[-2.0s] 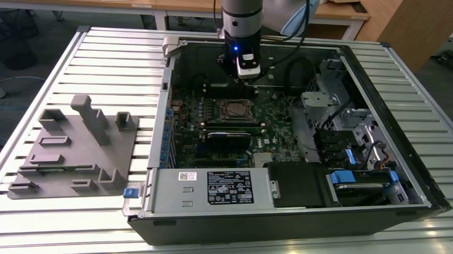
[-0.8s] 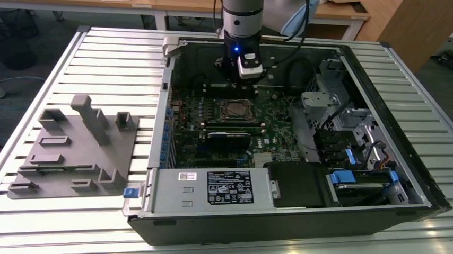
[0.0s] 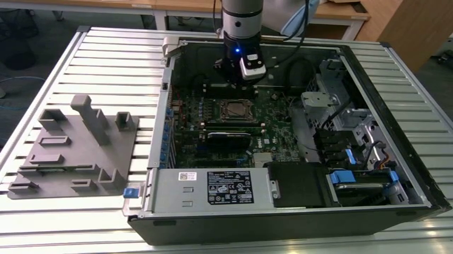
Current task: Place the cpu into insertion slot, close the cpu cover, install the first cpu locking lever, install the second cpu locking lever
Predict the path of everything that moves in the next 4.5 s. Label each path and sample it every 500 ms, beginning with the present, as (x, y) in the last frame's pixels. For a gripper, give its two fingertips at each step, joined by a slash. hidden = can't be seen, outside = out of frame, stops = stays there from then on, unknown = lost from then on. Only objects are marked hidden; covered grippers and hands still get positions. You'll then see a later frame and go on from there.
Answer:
gripper: (240, 99)/(240, 99) (238, 101)/(238, 101) (238, 103)/(238, 103) (238, 105)/(238, 105) (238, 105)/(238, 105) (238, 106)/(238, 106) (239, 108)/(238, 108) stops

